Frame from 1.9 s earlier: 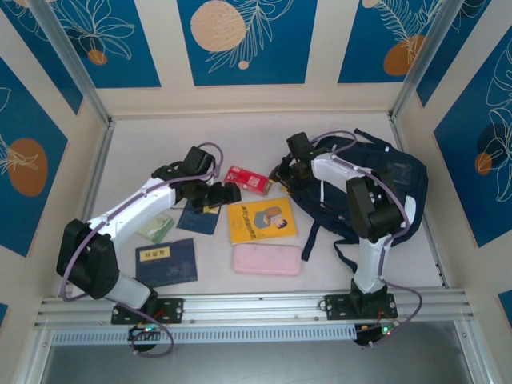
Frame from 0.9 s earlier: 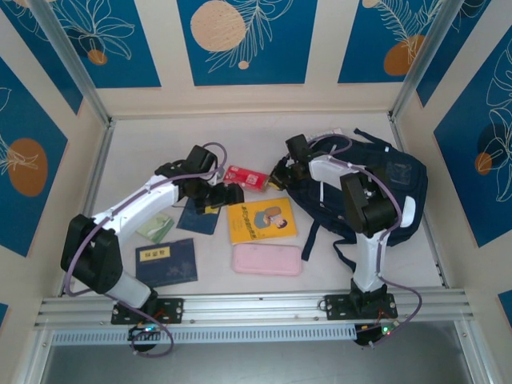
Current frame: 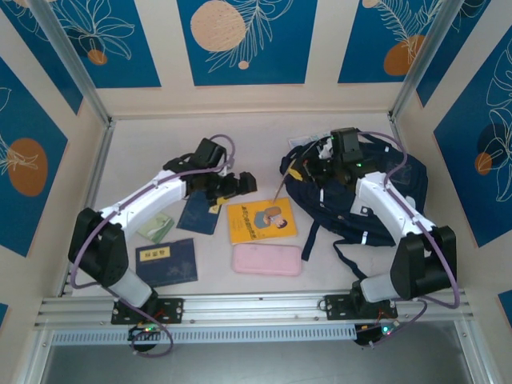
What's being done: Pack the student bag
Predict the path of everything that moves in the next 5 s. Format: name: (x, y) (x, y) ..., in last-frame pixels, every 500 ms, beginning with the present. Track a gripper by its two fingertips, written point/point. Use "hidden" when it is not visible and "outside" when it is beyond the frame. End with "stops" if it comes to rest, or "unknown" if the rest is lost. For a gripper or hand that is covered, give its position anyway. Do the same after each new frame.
red flat packet: (285, 179) (286, 184) (282, 191) (279, 202) (273, 197) (267, 183) (269, 180) (273, 177) (278, 185) (273, 191) (254, 191)
robot's left gripper: (230, 200)/(254, 191) (251, 185)/(275, 201) (272, 185)/(288, 200) (282, 195)/(282, 195) (277, 193)/(277, 193) (256, 169)/(256, 169) (253, 167)/(253, 167) (251, 179)/(257, 165) (255, 190)/(261, 179) (261, 187)/(261, 186) (252, 186)/(252, 186)
robot's right gripper: (289, 169)/(289, 170) (292, 176)/(293, 177) (286, 178)/(287, 179) (286, 182)/(286, 183) (294, 174)/(300, 186) (302, 192)/(307, 206) (286, 177)/(286, 186) (291, 174)/(291, 175) (297, 180)/(297, 181) (296, 185)/(296, 186) (305, 171)/(311, 182)

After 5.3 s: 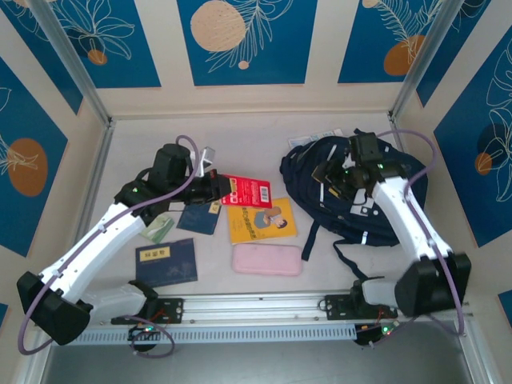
red flat packet: (243, 191) (239, 197) (234, 199) (229, 191) (238, 188) (240, 183) (250, 170) hidden hidden hidden hidden
navy backpack: (354, 190) (354, 190) (351, 188) (336, 183) (315, 179) (309, 172) (300, 166) (309, 162) (318, 158) (333, 171) (333, 169)
pink pencil case: (267, 259) (267, 259) (267, 260) (266, 262) (270, 268) stops
yellow picture book: (262, 220) (262, 220) (259, 221) (251, 226) (233, 244) stops
small blue notebook: (200, 213) (200, 213) (199, 213) (194, 214) (186, 214) stops
light green booklet: (152, 224) (152, 224) (151, 224) (148, 223) (138, 222) stops
robot's left gripper: (233, 187)/(233, 187) (227, 195)/(227, 195) (226, 197)/(226, 196) (220, 187)/(220, 187) (233, 185)/(233, 185) (229, 180)/(229, 180) (250, 165)/(251, 165) (295, 160)/(304, 157) (259, 156)/(273, 150) (226, 188)/(243, 186) (222, 232)/(239, 235)
robot's right gripper: (316, 177)/(330, 188) (310, 168)/(330, 176) (317, 177)/(317, 177) (308, 164)/(309, 164) (309, 169)/(309, 169) (311, 153)/(311, 153) (311, 144)/(311, 144) (305, 137)/(305, 137) (324, 130)/(326, 130) (291, 142)/(297, 141) (276, 262)/(276, 262)

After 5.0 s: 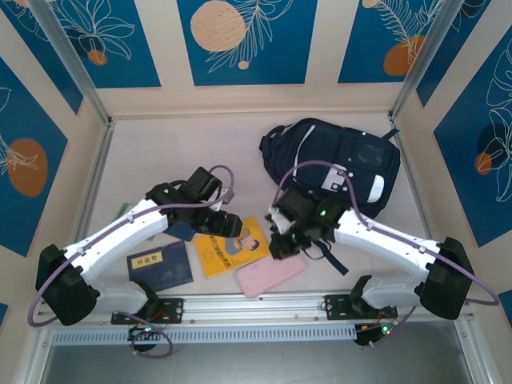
pink pencil case: (271, 270) (271, 270) (270, 256) (269, 242) (269, 242) (270, 239) (273, 231) (276, 222) (277, 211) (273, 196) (273, 189)
yellow picture book: (232, 246) (232, 246) (230, 242) (229, 237) stops
robot's left gripper: (221, 230)/(238, 232) (229, 242)/(245, 246) (228, 242)/(245, 246) (232, 236)/(249, 238) (224, 231)/(240, 230) (219, 235)/(235, 234) (220, 236)/(235, 235) (222, 230)/(239, 228) (241, 213)/(256, 205) (254, 203)/(265, 197) (260, 198)/(264, 195)
robot's right gripper: (273, 253)/(274, 253) (288, 293)/(288, 293) (286, 258)/(289, 259) (286, 231)/(305, 243) (275, 223)/(297, 243) (271, 217)/(291, 237) (270, 222)/(292, 239) (279, 218)/(298, 235) (285, 184)/(297, 208) (282, 174)/(290, 200) (284, 166)/(291, 197)

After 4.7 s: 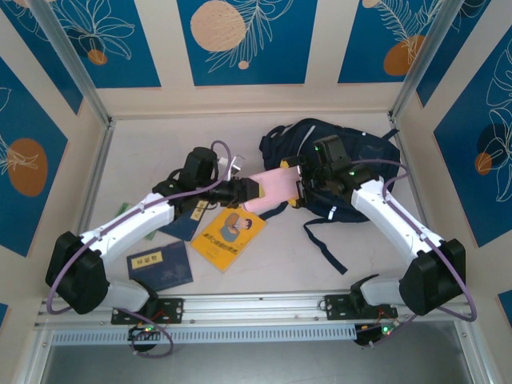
navy backpack: (333, 169) (333, 169) (333, 169) (333, 169) (333, 169) (333, 169) (326, 167) (326, 177) (326, 186) (326, 195) (320, 197)
pink pencil case: (272, 190) (274, 188) (242, 196) (237, 199) (231, 202) (230, 202) (226, 199) (228, 200) (229, 201) (230, 202) (246, 196)
robot's left gripper: (258, 199)/(264, 195) (258, 198)/(263, 195) (232, 204)/(238, 201) (222, 210)/(229, 208) (219, 210)/(226, 208) (218, 210)/(226, 209) (215, 207)/(223, 206) (214, 206)/(222, 205) (213, 208)/(221, 206) (217, 209)/(225, 208) (248, 201)/(254, 199)
robot's right gripper: (283, 169)/(289, 196) (288, 165)/(298, 196) (307, 165)/(337, 177) (294, 144)/(320, 153) (287, 144)/(305, 151) (293, 151)/(296, 152) (294, 140)/(294, 140) (303, 148)/(304, 147) (304, 176)/(307, 175) (303, 180)/(303, 180) (294, 184)/(295, 184)

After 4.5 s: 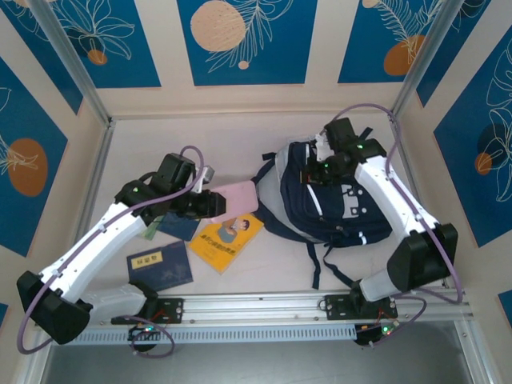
navy backpack: (326, 195) (320, 197) (315, 199) (312, 200) (312, 200) (314, 199) (315, 198) (317, 197) (322, 196) (328, 198) (329, 199)
pink pencil case: (230, 202) (246, 196) (262, 189) (273, 185) (273, 185) (274, 184) (280, 187) (305, 184) hidden hidden hidden
yellow picture book: (226, 236) (220, 241) (215, 245) (211, 248) stops
large navy notebook: (159, 268) (152, 271) (144, 274) (140, 276) stops
robot's left gripper: (217, 209)/(225, 208) (247, 201)/(253, 199) (261, 197)/(267, 195) (267, 193)/(273, 191) (268, 193)/(273, 191) (265, 191)/(271, 190) (270, 196)/(276, 195) (311, 195)/(325, 191) (272, 180)/(290, 175) (188, 207)/(213, 198) (155, 259)/(180, 246)
robot's right gripper: (303, 180)/(304, 180) (294, 184)/(295, 184) (284, 183)/(298, 184) (285, 175)/(305, 178) (284, 179)/(294, 181) (298, 167)/(298, 167) (307, 161)/(308, 161) (305, 162)/(306, 162) (319, 160)/(319, 161) (313, 150)/(329, 155) (283, 178)/(302, 177)

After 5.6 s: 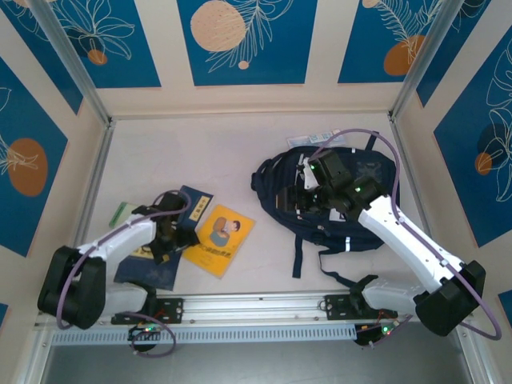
yellow picture book: (218, 241) (236, 232) (236, 231) (235, 231) (236, 232) (237, 232) (235, 233) (235, 235) (232, 230) (230, 214) (248, 203)
small blue notebook: (186, 212) (191, 202) stops
large navy notebook: (149, 265) (177, 246) (177, 246) (176, 247) (176, 248) (176, 248) (175, 249) (174, 251) stops
robot's left gripper: (170, 258)/(194, 247) (209, 225)/(227, 220) (218, 222)/(237, 219) (217, 223)/(236, 222) (218, 230)/(236, 229) (218, 231)/(235, 230) (218, 233)/(234, 232) (217, 235)/(232, 234) (211, 239)/(230, 236) (203, 226)/(225, 221) (222, 213)/(236, 207)
robot's right gripper: (280, 203)/(296, 204) (274, 217)/(286, 219) (264, 226)/(278, 230) (254, 232)/(268, 238) (252, 231)/(261, 235) (253, 230)/(259, 232) (252, 231)/(254, 232) (249, 232)/(252, 234) (248, 234)/(249, 234) (248, 212)/(249, 212) (269, 206)/(269, 206)

